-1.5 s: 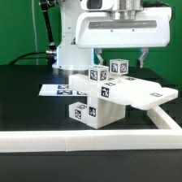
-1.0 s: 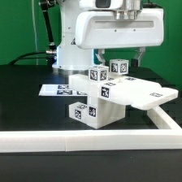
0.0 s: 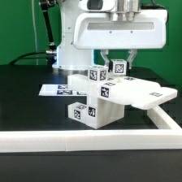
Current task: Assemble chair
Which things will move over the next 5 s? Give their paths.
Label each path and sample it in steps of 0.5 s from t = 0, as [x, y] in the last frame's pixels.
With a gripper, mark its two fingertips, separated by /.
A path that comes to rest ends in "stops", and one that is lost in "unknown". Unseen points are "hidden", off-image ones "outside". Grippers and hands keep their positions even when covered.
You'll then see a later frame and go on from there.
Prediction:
gripper: [112, 69]/[124, 69] [112, 70]/[124, 70] [113, 69]/[122, 71] [111, 69]/[126, 72] [107, 68]/[135, 69] [105, 69]/[134, 68] [103, 70]/[130, 68] [111, 70]/[122, 69] [110, 70]/[123, 70] [112, 70]/[123, 71] [114, 70]/[122, 71]

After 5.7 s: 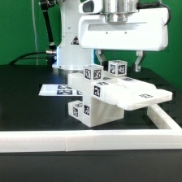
gripper: [108, 69]/[133, 71] [105, 70]/[134, 70] [104, 71]/[132, 69] [111, 71]/[123, 70] [111, 71]/[123, 71] [112, 70]/[122, 71] [115, 70]/[122, 72] [109, 69]/[130, 73] [106, 70]/[134, 71] [104, 71]/[132, 70] [109, 71]/[126, 70]

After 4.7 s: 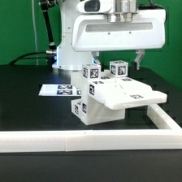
gripper: [104, 71]/[132, 70] [112, 71]/[124, 70] [111, 71]/[123, 71] [112, 71]/[123, 72] [114, 71]/[122, 73] [109, 70]/[131, 73] [106, 72]/[135, 72] [106, 72]/[134, 71] [108, 73]/[130, 71] [113, 73]/[125, 72] [114, 72]/[125, 73]

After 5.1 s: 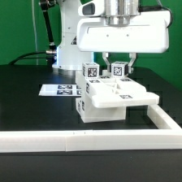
white cube nut with markers: [119, 70] [120, 70] [121, 70] [121, 70] [121, 70] [122, 70] [122, 70] [121, 70] [122, 70] stops
gripper: [115, 72]/[126, 73] [117, 72]/[126, 73] [112, 71]/[133, 73] [109, 69]/[138, 69] [109, 71]/[137, 70] [111, 71]/[133, 70] [116, 71]/[128, 70] [116, 71]/[128, 71] [118, 70]/[128, 71] [114, 70]/[136, 72] [111, 70]/[141, 70]

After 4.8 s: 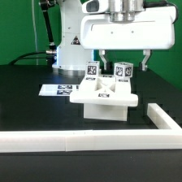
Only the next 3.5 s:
gripper: [112, 70]/[140, 70] [110, 71]/[139, 70] [113, 71]/[135, 70] [118, 71]/[130, 70] [117, 71]/[130, 71] [118, 71]/[130, 71] [110, 67]/[136, 68] [108, 63]/[134, 64]

